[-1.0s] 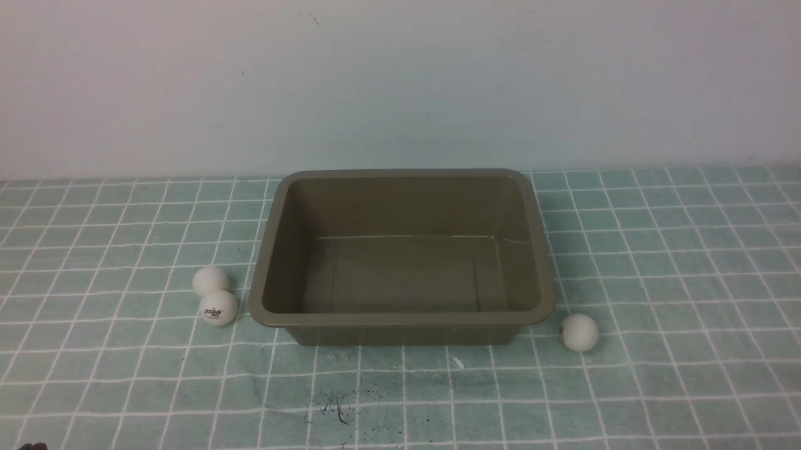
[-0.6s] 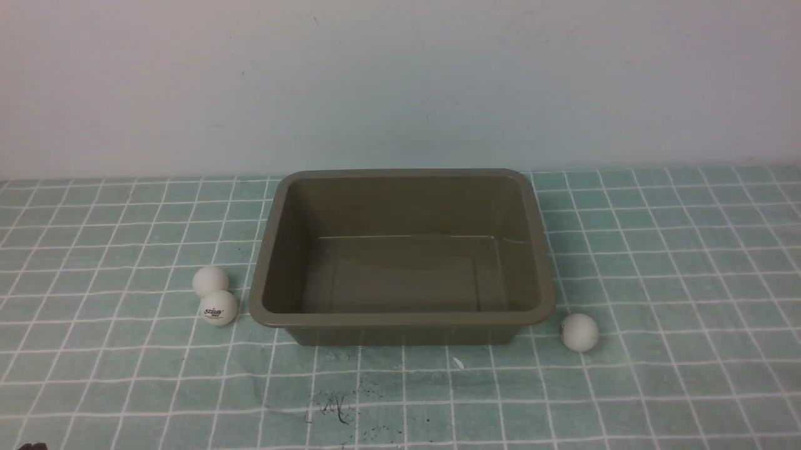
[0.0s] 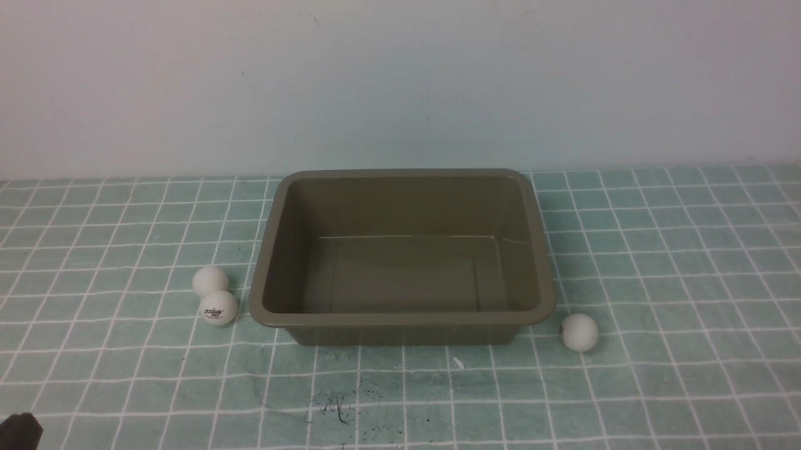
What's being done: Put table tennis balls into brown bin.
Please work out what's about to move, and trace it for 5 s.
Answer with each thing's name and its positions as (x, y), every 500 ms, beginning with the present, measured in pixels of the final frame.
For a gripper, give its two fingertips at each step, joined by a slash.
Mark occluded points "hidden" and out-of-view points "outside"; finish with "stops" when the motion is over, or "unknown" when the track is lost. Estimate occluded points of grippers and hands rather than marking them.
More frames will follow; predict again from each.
white ball with logo: (219, 307) (219, 307) (219, 307) (217, 310) (216, 313) (263, 228) (330, 263) (367, 276) (395, 275) (396, 267) (364, 258)
white ball: (210, 283) (210, 283) (210, 283) hidden hidden (210, 283) (210, 283) (209, 283) (207, 283) (200, 255) hidden
white ball: (579, 333) (579, 333) (579, 333) (579, 333) (579, 333) (579, 333) (579, 333) (524, 303) (455, 266) (418, 241) (444, 239)
robot's left gripper: (20, 435)/(20, 435) outside (79, 351)/(80, 351) (194, 276)/(200, 277) (205, 303)/(242, 303) (217, 197)/(253, 198) (298, 245)/(348, 251) (98, 179)/(98, 179) (177, 264)/(221, 264) (197, 260)/(225, 259) (330, 197)/(360, 205)
robot's right gripper: outside outside outside (756, 274)/(756, 274) (740, 262)/(741, 262) (666, 275)/(673, 274) (573, 340)/(622, 330) (608, 274)/(642, 274) (499, 151)/(550, 140) outside outside

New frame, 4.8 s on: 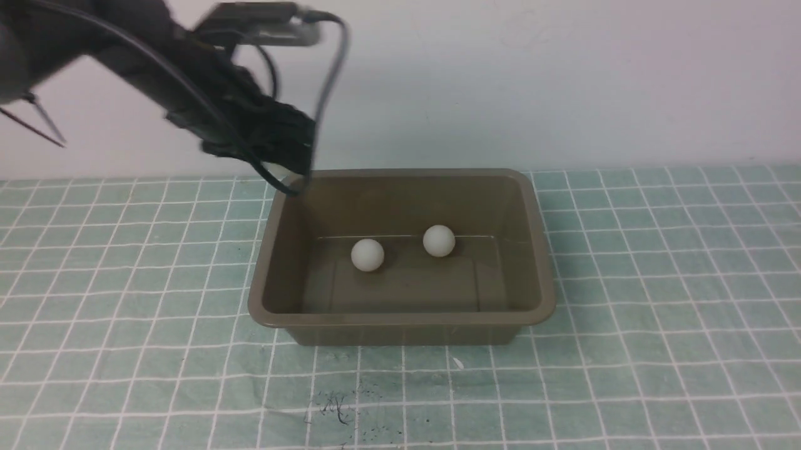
white ball with logo: (367, 255) (360, 262) (371, 284) (389, 312) (399, 319) (405, 316) (413, 315) (426, 315) (440, 315) stops
white ball: hidden (379, 289) (399, 299) (424, 299) (427, 289) (421, 278) (414, 263) (411, 256) stops
robot's left gripper: (278, 163)/(307, 168) (303, 185)/(343, 194) (109, 81)/(109, 81) outside (18, 441)/(18, 441) outside stops

